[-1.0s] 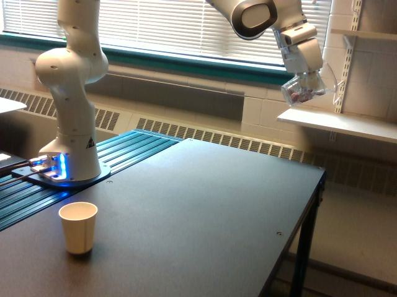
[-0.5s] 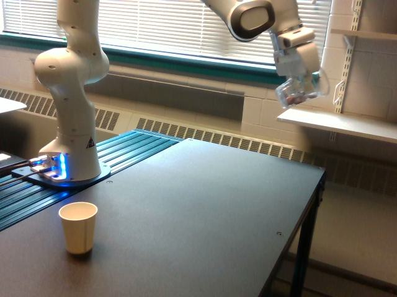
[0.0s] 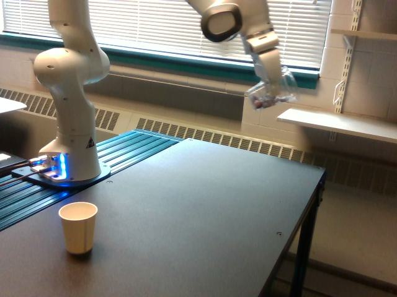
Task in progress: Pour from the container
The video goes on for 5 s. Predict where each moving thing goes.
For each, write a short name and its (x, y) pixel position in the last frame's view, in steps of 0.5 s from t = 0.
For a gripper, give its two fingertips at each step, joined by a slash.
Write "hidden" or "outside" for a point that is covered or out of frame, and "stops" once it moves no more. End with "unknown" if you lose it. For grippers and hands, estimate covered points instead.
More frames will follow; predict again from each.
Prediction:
clear plastic cup: (272, 90) (243, 94) (213, 100) (185, 104) (166, 102) (147, 110) (123, 119) (97, 130) (90, 133) (81, 139) (74, 153)
wrapped candies: (268, 101) (238, 104) (208, 109) (179, 112) (161, 110) (143, 115) (120, 123) (94, 135) (86, 138) (76, 143) (69, 155)
gripper: (274, 94)/(274, 94) (245, 97)/(245, 96) (211, 96)/(212, 95) (185, 111)/(186, 110) (165, 104)/(168, 103) (146, 112)/(148, 112) (119, 119)/(122, 118) (92, 129)/(96, 128) (83, 133)/(86, 132) (73, 139)/(76, 137) (66, 152)/(70, 150)

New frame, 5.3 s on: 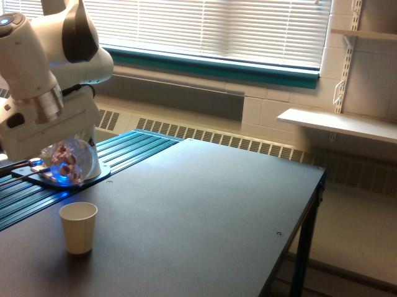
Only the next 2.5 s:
clear plastic cup: (69, 161) (67, 172) (70, 177) (73, 180) stops
wrapped candies: (65, 163) (63, 171) (64, 176) (68, 183) (75, 196) (79, 204)
gripper: (62, 157)/(65, 155) (56, 167)/(60, 165) (60, 174)/(64, 172) (62, 176)/(66, 174) stops

